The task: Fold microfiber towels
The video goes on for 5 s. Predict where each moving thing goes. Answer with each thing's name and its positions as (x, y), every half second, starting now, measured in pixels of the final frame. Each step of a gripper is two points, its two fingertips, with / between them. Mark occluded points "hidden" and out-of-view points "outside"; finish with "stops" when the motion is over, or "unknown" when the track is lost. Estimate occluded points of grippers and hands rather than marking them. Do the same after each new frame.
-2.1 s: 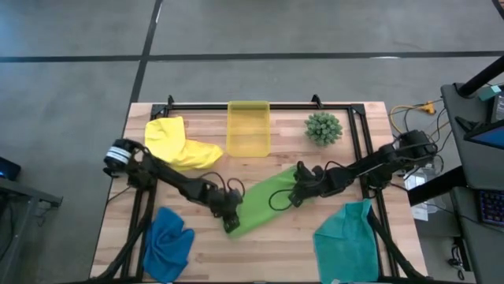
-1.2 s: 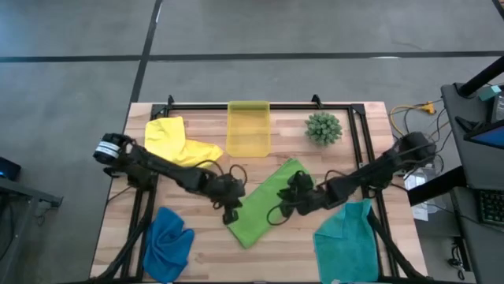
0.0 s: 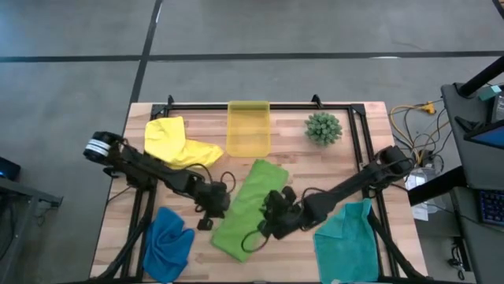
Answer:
robot's left gripper: (223, 218)/(223, 218) (202, 221)/(202, 221) (203, 230)/(199, 231) (217, 229)/(210, 233) (221, 230)/(213, 234) (219, 233)/(213, 235) (218, 240)/(217, 240) (218, 240)/(218, 240) (218, 240)/(218, 240) (218, 241)/(218, 241) (213, 244)/(213, 244)
robot's right gripper: (258, 210)/(261, 207) (246, 252)/(247, 248) (242, 261)/(240, 250) (253, 256)/(248, 246) (251, 258)/(246, 249) (250, 257)/(245, 248) (250, 257)/(245, 248) (258, 256)/(252, 247) (251, 260)/(247, 254) (249, 256)/(249, 256) (244, 260)/(244, 260)

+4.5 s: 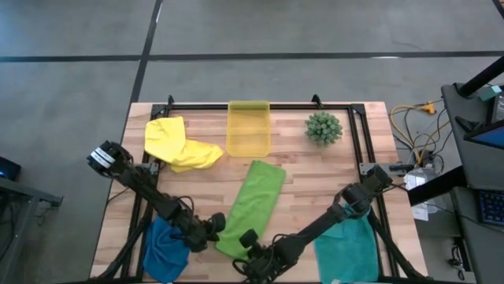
green microfiber towel: (251, 210) (249, 211) (247, 212) (245, 214) (246, 210) (247, 206) (247, 202) (248, 198) (249, 193) (249, 191) (250, 188)
robot's left gripper: (218, 241)/(218, 241) (213, 244)/(213, 244) (207, 248)/(207, 248) (213, 242)/(213, 242) (216, 239)/(216, 239) (223, 228)/(223, 228) (229, 206)/(229, 206) (235, 190)/(235, 190) (239, 177)/(239, 177) (240, 171)/(240, 171) (241, 167)/(241, 167)
robot's right gripper: (249, 256)/(249, 256) (244, 260)/(244, 260) (242, 262)/(242, 262) (243, 263)/(243, 263) (240, 253)/(240, 253) (252, 237)/(252, 237) (254, 226)/(254, 226) (258, 213)/(258, 213) (267, 196)/(267, 196) (271, 190)/(271, 190) (275, 188)/(275, 188)

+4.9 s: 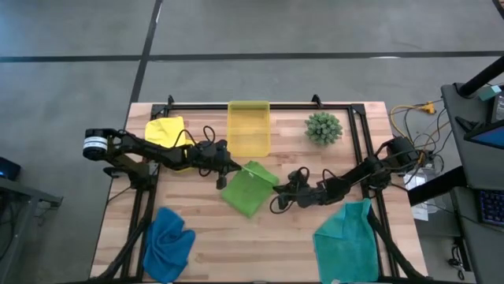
robot's left gripper: (241, 167)/(241, 167) (241, 163)/(241, 163) (247, 158)/(248, 167) (238, 171)/(240, 179) stops
robot's right gripper: (274, 188)/(274, 188) (275, 186)/(275, 186) (272, 182)/(274, 179) (270, 173)/(271, 172) (270, 175)/(272, 171) (267, 179)/(268, 176) (268, 178)/(268, 177) (267, 177)/(269, 172) (271, 178)/(272, 174) stops

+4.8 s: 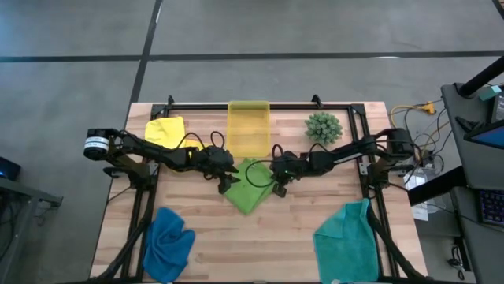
green microfiber towel: (250, 185) (253, 187) (255, 189) (257, 190) (258, 190) (259, 192) (260, 197) (262, 202) stops
robot's left gripper: (239, 173)/(240, 180) (239, 173)/(240, 180) (238, 173)/(240, 180) (238, 173)/(240, 180) (238, 176)/(240, 183) (245, 194)/(247, 203) (251, 200)/(255, 207) (251, 216)/(251, 221) (247, 215)/(247, 221) (245, 218)/(243, 223) (244, 221)/(242, 226)
robot's right gripper: (272, 178)/(272, 178) (276, 182)/(276, 182) (276, 190)/(276, 190) (284, 194)/(284, 194) (280, 196)/(282, 192) (275, 191)/(275, 185) (282, 190)/(281, 182) (287, 210)/(285, 202) (291, 215)/(290, 206) (288, 226)/(284, 217) (289, 223)/(285, 215)

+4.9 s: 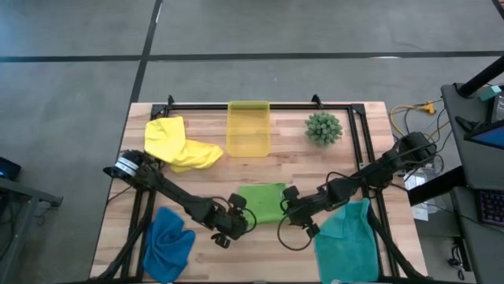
green microfiber towel: (262, 204) (262, 204) (262, 204) (263, 204) (265, 205) (267, 206) (269, 206) (272, 197) (275, 185) (274, 194) (273, 202)
robot's left gripper: (244, 221)/(242, 226) (244, 221)/(242, 226) (244, 221)/(243, 226) (242, 223)/(242, 223) (245, 232)/(245, 232) (248, 237)/(248, 237) (249, 229)/(249, 229) (244, 208)/(244, 208) (252, 190)/(252, 190) (259, 168)/(259, 169) (251, 215)/(251, 215)
robot's right gripper: (288, 223)/(284, 215) (292, 222)/(287, 214) (291, 224)/(286, 216) (288, 218)/(288, 218) (294, 231)/(294, 230) (295, 234)/(295, 233) (293, 226)/(293, 226) (294, 203)/(294, 202) (297, 192)/(297, 191) (297, 190)/(297, 189) (295, 210)/(295, 210)

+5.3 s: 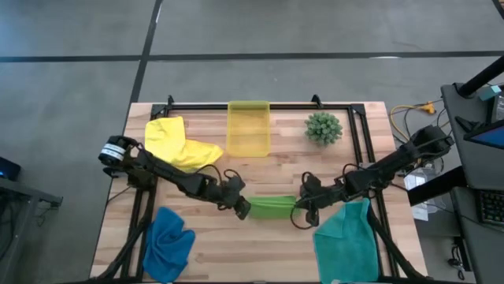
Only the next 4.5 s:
robot's left gripper: (249, 204)/(249, 204) (252, 204)/(252, 204) (252, 203)/(252, 203) (251, 201)/(252, 202) (246, 198)/(250, 202) (254, 194)/(257, 199) (253, 190)/(256, 195) (251, 191)/(253, 196) (250, 194)/(252, 199) (251, 198)/(252, 201)
robot's right gripper: (295, 206)/(295, 206) (296, 205)/(296, 205) (293, 198)/(293, 198) (290, 188)/(291, 185) (283, 191)/(284, 185) (273, 207)/(273, 201) (260, 194)/(260, 193) (267, 200)/(267, 200) (269, 213)/(268, 209) (275, 212)/(274, 201)

